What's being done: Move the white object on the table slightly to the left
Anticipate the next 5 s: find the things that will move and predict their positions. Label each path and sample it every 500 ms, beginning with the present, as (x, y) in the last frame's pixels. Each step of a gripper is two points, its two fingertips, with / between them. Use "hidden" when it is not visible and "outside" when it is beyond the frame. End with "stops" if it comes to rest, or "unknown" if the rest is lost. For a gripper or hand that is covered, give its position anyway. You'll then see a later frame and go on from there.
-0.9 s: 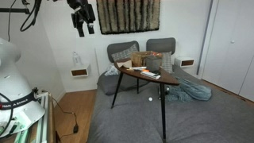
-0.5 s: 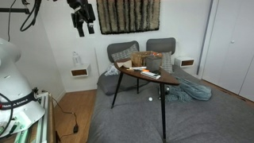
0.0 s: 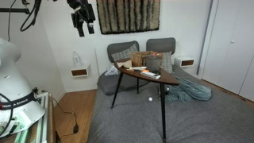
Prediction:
gripper: (92, 33)/(83, 37) (107, 33)/(95, 37) (123, 39)/(112, 42) (128, 50)/(124, 50) (130, 61)/(130, 61) (132, 62)/(132, 62) (134, 62)/(133, 62) (136, 63)/(136, 63) (139, 63)/(139, 63) (143, 67)/(143, 67) (148, 71)/(148, 71)

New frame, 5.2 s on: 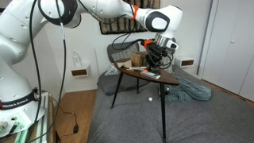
gripper: (149, 72)/(149, 72) (151, 73)/(151, 73) (152, 75)/(152, 75) (151, 74)/(151, 74) (151, 74)/(151, 74) (160, 65)/(160, 65) (161, 51)/(156, 49) (154, 44)/(142, 41) (145, 45)/(133, 43) (141, 47)/(129, 45) (141, 47)/(130, 45)

